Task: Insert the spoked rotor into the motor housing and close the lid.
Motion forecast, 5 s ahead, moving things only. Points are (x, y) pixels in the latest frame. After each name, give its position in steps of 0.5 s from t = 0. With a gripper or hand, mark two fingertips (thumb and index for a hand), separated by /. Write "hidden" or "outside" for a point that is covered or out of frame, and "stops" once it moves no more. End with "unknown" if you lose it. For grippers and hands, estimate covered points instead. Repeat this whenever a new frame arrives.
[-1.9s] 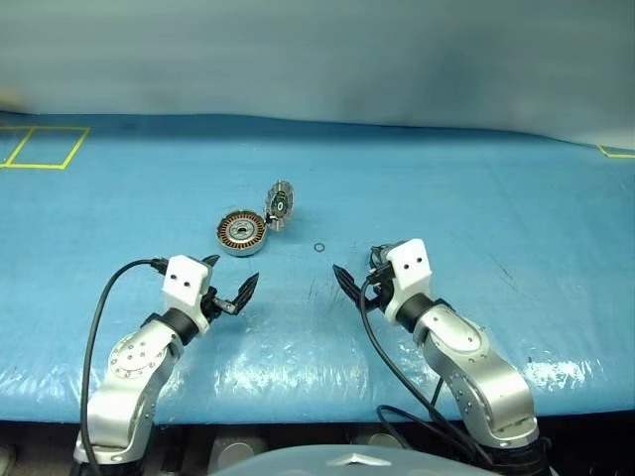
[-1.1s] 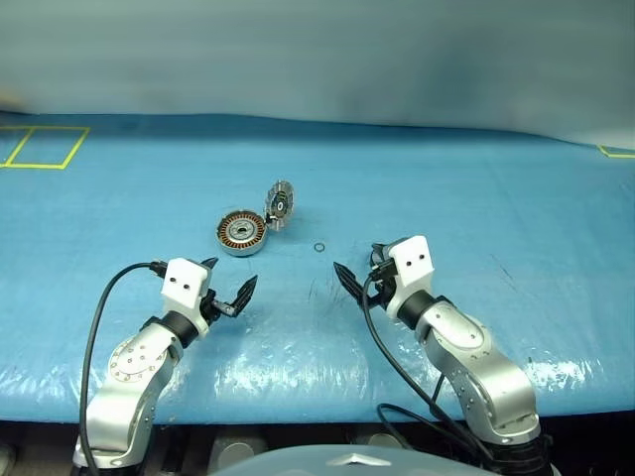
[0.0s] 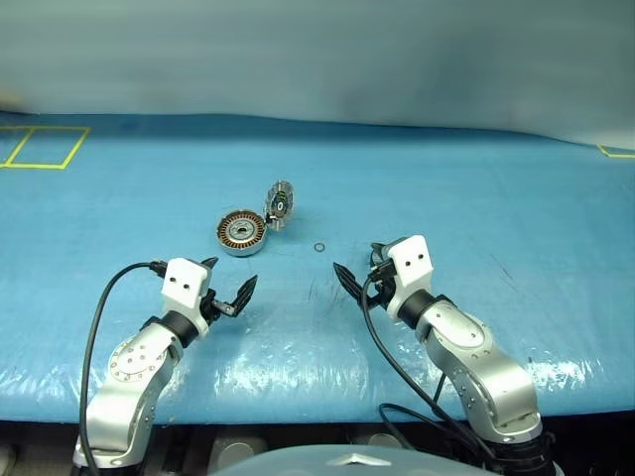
motor housing with lid: (256, 221) (256, 221) (256, 221) (253, 221) (252, 221) (254, 224) (256, 227) (255, 238) (279, 261) (284, 265) (287, 268)
left gripper: (218, 258)/(258, 275) (214, 263)/(256, 278) (210, 269)/(253, 282) (193, 286)/(240, 294) (185, 292)/(233, 297) (182, 295)/(231, 297) (186, 296)/(234, 297) (185, 294)/(234, 294) (192, 292)/(241, 295) (200, 288)/(248, 293) (213, 280)/(258, 292)
right gripper: (332, 262)/(371, 243) (295, 259)/(326, 231) (257, 255)/(282, 219) (221, 256)/(240, 215) (220, 261)/(235, 217) (229, 256)/(240, 220) (235, 259)/(243, 223) (246, 276)/(241, 239) (294, 303)/(271, 261) (304, 311)/(276, 262) (311, 320)/(280, 264)

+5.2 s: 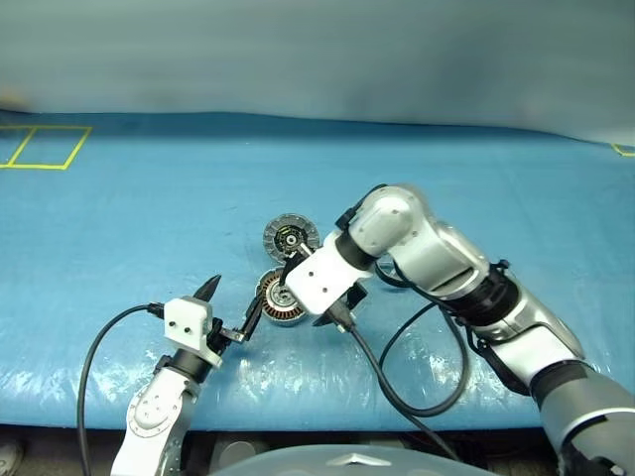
small ring washer: hidden (319, 249) (319, 249) (325, 262) (333, 279) (319, 266) (289, 285) (281, 290) (282, 289) hidden hidden
left gripper: (220, 275)/(264, 292) (234, 269)/(275, 292) (230, 275)/(271, 298) (232, 277)/(273, 300) (235, 279)/(277, 301) (237, 278)/(280, 298) (235, 298)/(275, 324) (232, 304)/(274, 328) stops
right gripper: (313, 324)/(282, 266) (319, 271)/(339, 234) (314, 270)/(324, 251) (321, 275)/(329, 263) (330, 283)/(335, 277) (316, 270)/(324, 259) (287, 288)/(291, 282) (275, 298)/(284, 280) (269, 306)/(285, 267) (271, 302)/(283, 274) (272, 296)/(276, 289)

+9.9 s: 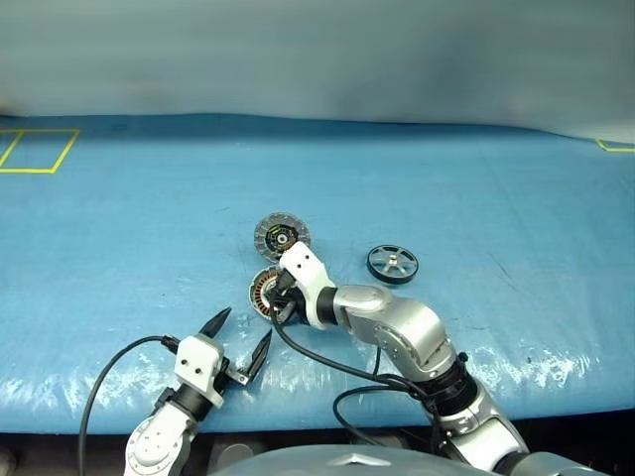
left gripper: (231, 307)/(272, 329) (229, 307)/(271, 329) (232, 306)/(273, 328) (233, 305)/(274, 326) (235, 305)/(276, 327) (235, 306)/(275, 328) (234, 309)/(275, 331) (236, 308)/(277, 330) (238, 306)/(278, 329) (240, 306)/(280, 329) (247, 303)/(286, 327)
right gripper: (266, 295)/(270, 289) (266, 290)/(270, 284) (265, 286)/(269, 281) (274, 288)/(278, 283) (290, 277)/(294, 272) (277, 291)/(281, 285) (277, 292)/(281, 286) (279, 287)/(283, 281) (281, 292)/(285, 286) (346, 266)/(351, 260) (383, 265)/(391, 250)

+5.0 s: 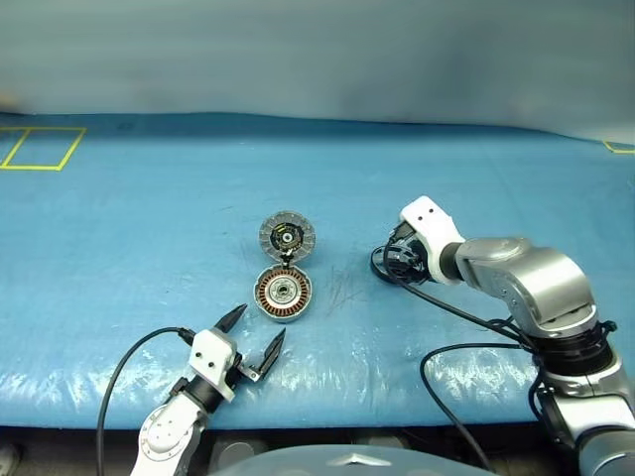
spoked rotor: (395, 264) (398, 269) (401, 274) (375, 260) (353, 254) (330, 264) (340, 267) (344, 340) (343, 333) stops
right gripper: (383, 265)/(391, 250) (385, 268)/(404, 249) (389, 266)/(413, 248) (380, 256)/(406, 239) (372, 252)/(397, 231) (368, 251)/(395, 230) (366, 249)/(393, 229) (363, 253)/(389, 231) (353, 281)/(374, 253) (346, 334)/(357, 295) (336, 349)/(346, 311)
human hand: outside (444, 299)/(425, 309) (440, 291)/(424, 301) (409, 275)/(397, 278) (382, 273)/(380, 240) (354, 281)/(358, 237) (346, 289)/(343, 255) (366, 364)/(343, 320) outside outside outside

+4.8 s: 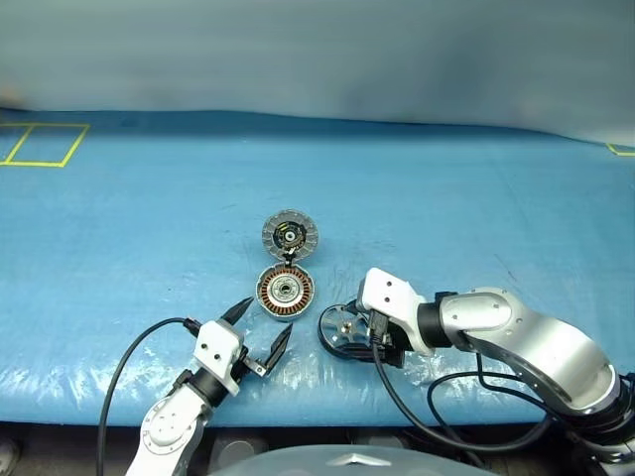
spoked rotor: (345, 331) (345, 334) (346, 338) (313, 299) (295, 284) (287, 287) (281, 289) stops
right gripper: (334, 348)/(343, 307) (339, 351)/(350, 316) (340, 344)/(344, 333) (311, 306)/(315, 298) (297, 293)/(301, 285) (291, 295)/(297, 281) (284, 288)/(292, 273) (279, 282)/(283, 276) (271, 288)/(275, 282) (277, 288)/(281, 282) (276, 293)/(280, 287)

